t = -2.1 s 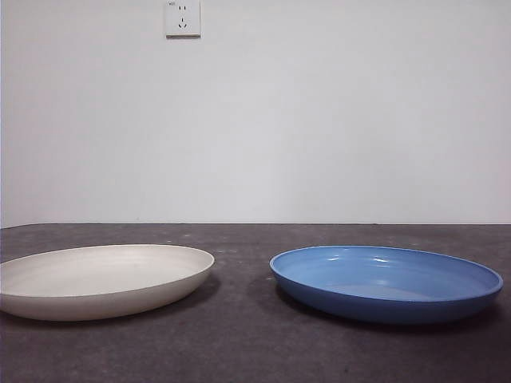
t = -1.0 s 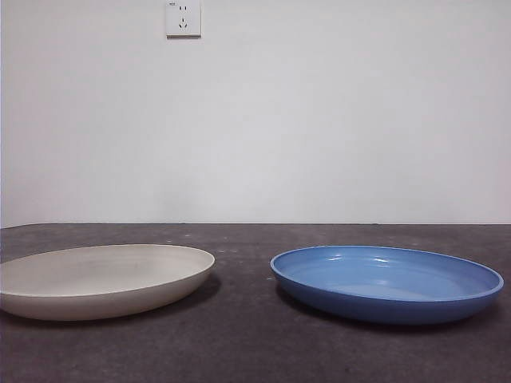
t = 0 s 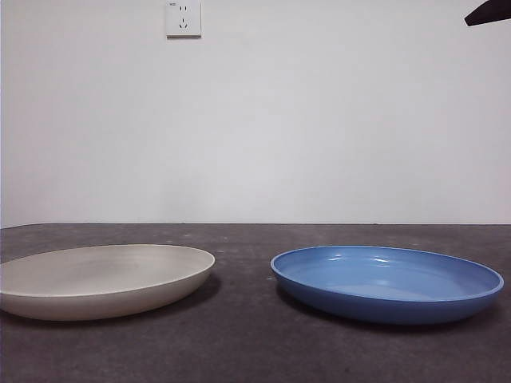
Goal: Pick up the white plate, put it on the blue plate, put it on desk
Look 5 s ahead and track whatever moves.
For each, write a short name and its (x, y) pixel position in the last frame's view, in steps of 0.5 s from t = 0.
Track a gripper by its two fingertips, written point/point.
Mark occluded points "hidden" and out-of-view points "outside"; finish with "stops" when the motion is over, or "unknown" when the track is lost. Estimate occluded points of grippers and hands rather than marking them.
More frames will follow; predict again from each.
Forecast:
white plate: (101, 282) (101, 282) (101, 282) (101, 282) (101, 282) (103, 282) (133, 262) (209, 212) (320, 191) (383, 221) (388, 245)
left gripper: outside (87, 29)/(21, 65) (81, 114)/(5, 171) (88, 199)/(14, 247) (81, 241)/(13, 274) (54, 265)/(14, 275) (60, 256)/(45, 258) (131, 198)/(119, 200) (229, 178)/(219, 181) (286, 207)/(276, 211) (291, 225)/(279, 230)
right gripper: (423, 0)/(466, 22) (429, 0)/(473, 34) (432, 0)/(477, 41) (433, 0)/(478, 43) (434, 0)/(479, 43) (435, 0)/(480, 44) (436, 0)/(481, 45) outside outside outside outside

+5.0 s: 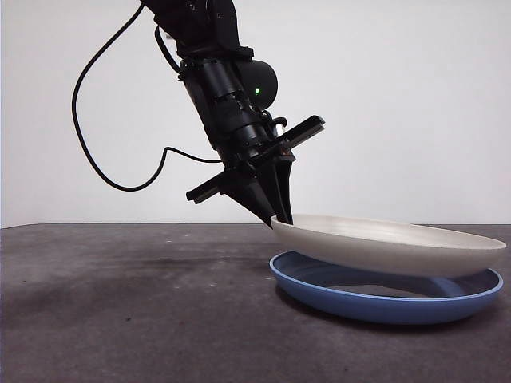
white plate: (388, 246) (382, 267) stops
left gripper: (291, 226)/(279, 231) (313, 221)/(268, 234) (323, 181)/(247, 221) (308, 152)/(232, 195) outside outside outside outside outside outside outside
right gripper: outside outside outside outside outside outside (411, 0)/(480, 5) (419, 82)/(494, 109) (420, 184)/(498, 233) (413, 231)/(485, 271) (427, 255)/(485, 273)

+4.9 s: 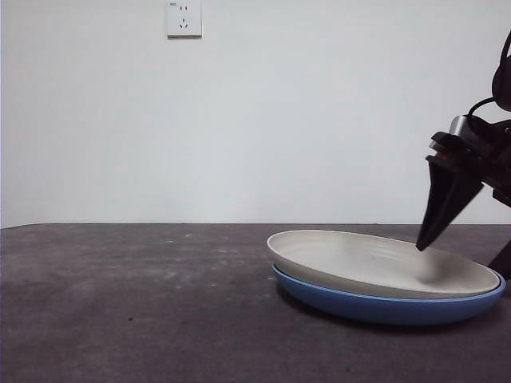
white plate: (383, 270) (382, 271) (383, 271) (347, 222) (284, 193) (242, 225) (230, 270) (231, 272) stops
blue plate: (389, 286) (387, 287) (387, 288) (353, 238) (288, 210) (246, 241) (235, 285) (235, 288) stops
right gripper: (419, 250)/(485, 272) (459, 275)/(485, 276) (472, 281)/(486, 280) (436, 226)/(450, 226) (375, 197)/(390, 199) (334, 228)/(348, 231) (322, 263)/(345, 265) (306, 217)/(359, 240) (317, 118)/(392, 156) outside outside

